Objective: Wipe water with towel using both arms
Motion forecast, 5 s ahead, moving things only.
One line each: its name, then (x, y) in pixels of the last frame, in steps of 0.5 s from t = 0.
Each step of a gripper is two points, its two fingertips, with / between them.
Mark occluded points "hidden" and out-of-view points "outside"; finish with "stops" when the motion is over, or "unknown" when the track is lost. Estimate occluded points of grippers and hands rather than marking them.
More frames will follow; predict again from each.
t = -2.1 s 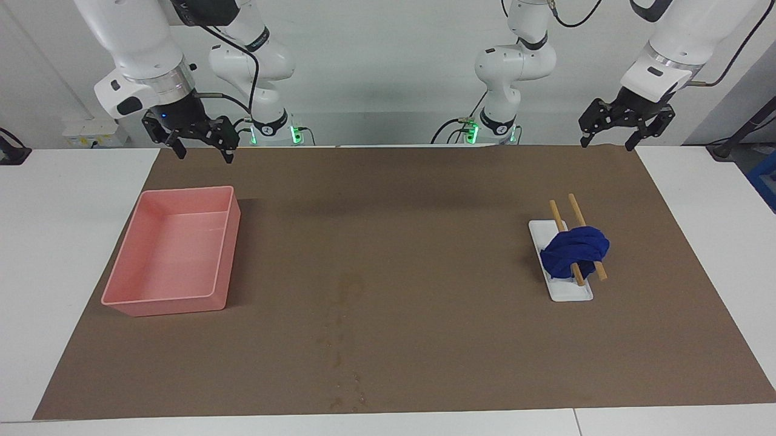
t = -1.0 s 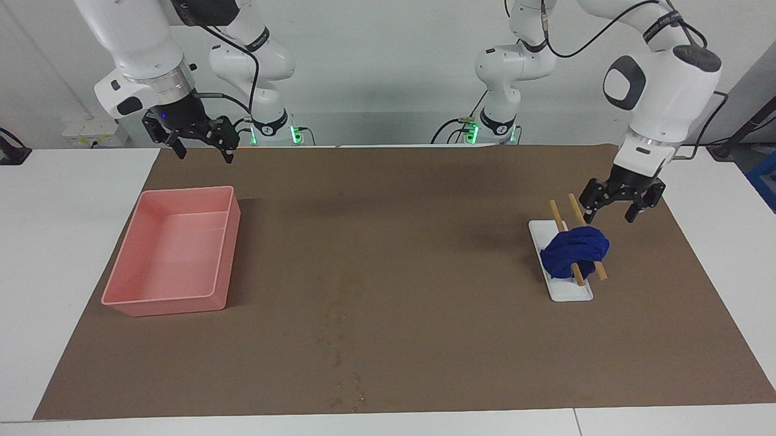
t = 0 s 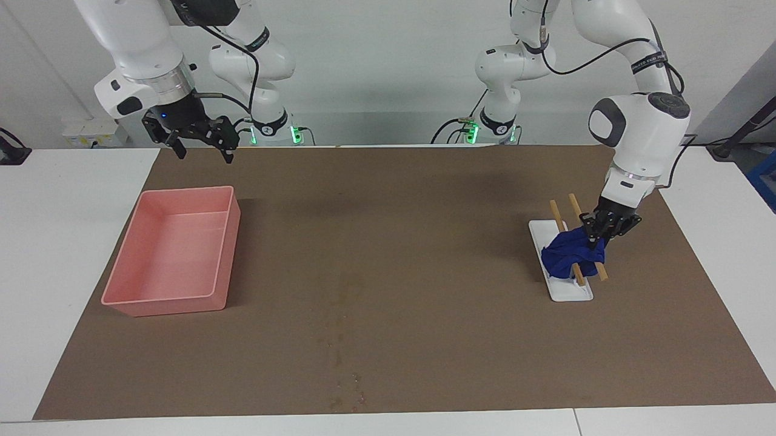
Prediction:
blue towel: (574, 253) (581, 246) (545, 227) (473, 207) (424, 194) (393, 184) (383, 182) (383, 185) (361, 221) (320, 304) (310, 343)
robot's left gripper: (593, 248)/(604, 247) (603, 242)/(609, 242) (579, 217)/(581, 215) (490, 194)/(489, 190) (445, 179)/(443, 174) (407, 166)/(406, 162) (402, 164)/(400, 159) (412, 172)/(407, 156) (462, 189)/(469, 173) (511, 195)/(542, 185) (544, 162)/(584, 159)
robot's right gripper: (185, 155)/(229, 160) (184, 156)/(228, 160) (215, 151)/(249, 164) (298, 145)/(307, 170) (367, 154)/(366, 184) (392, 161)/(391, 191) (396, 172)/(396, 185) (391, 178)/(392, 185) (370, 214)/(371, 219) (321, 304)/(323, 308) (319, 344)/(322, 348)

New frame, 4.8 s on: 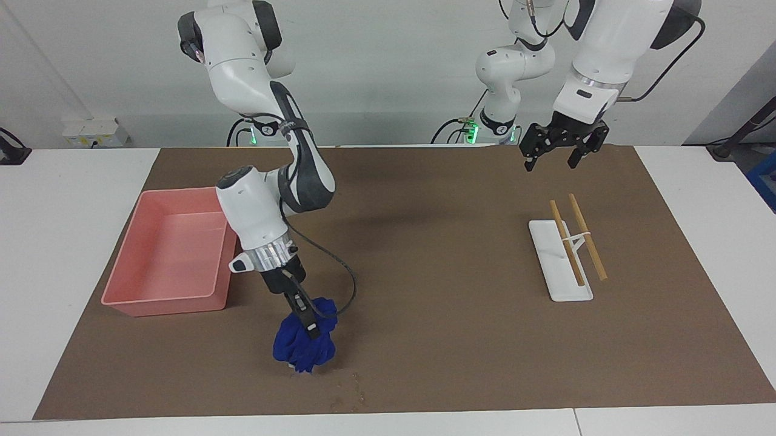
blue towel: (304, 339) (323, 351) (335, 332) (342, 296) (349, 271) (351, 265) (340, 275) (315, 293) (282, 296) (237, 248) (182, 211)
robot's left gripper: (530, 169)/(570, 166) (574, 159)/(614, 157) (570, 155)/(612, 154) (570, 149)/(612, 149) stops
robot's right gripper: (313, 332)/(316, 337) (331, 346)/(334, 350) (344, 324)/(347, 329) (347, 287)/(350, 292) (354, 251)/(358, 256) (348, 247)/(354, 249) (331, 264)/(338, 263) (306, 289)/(313, 287) (269, 290)/(276, 289) (240, 244)/(248, 243) (176, 195)/(184, 195)

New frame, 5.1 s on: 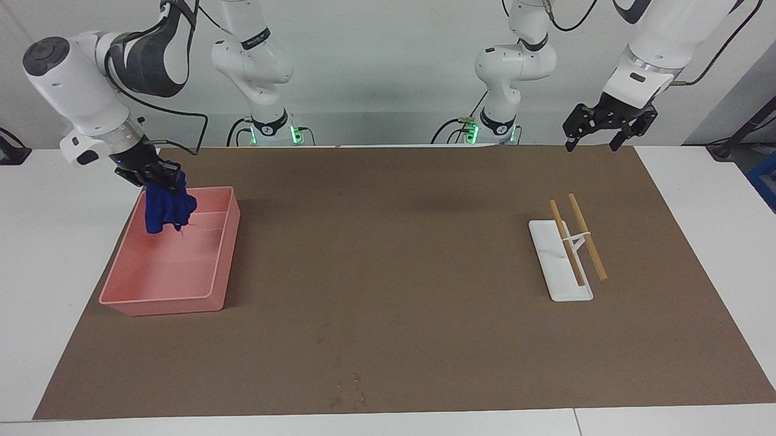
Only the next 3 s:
blue towel: (169, 205) (177, 215) (190, 222) (196, 224) stops
robot's right gripper: (165, 194)/(174, 195) (173, 210)/(181, 211) (173, 212)/(192, 214) (143, 202)/(182, 205) (152, 179)/(197, 182) (169, 164)/(216, 166) (169, 157)/(214, 161)

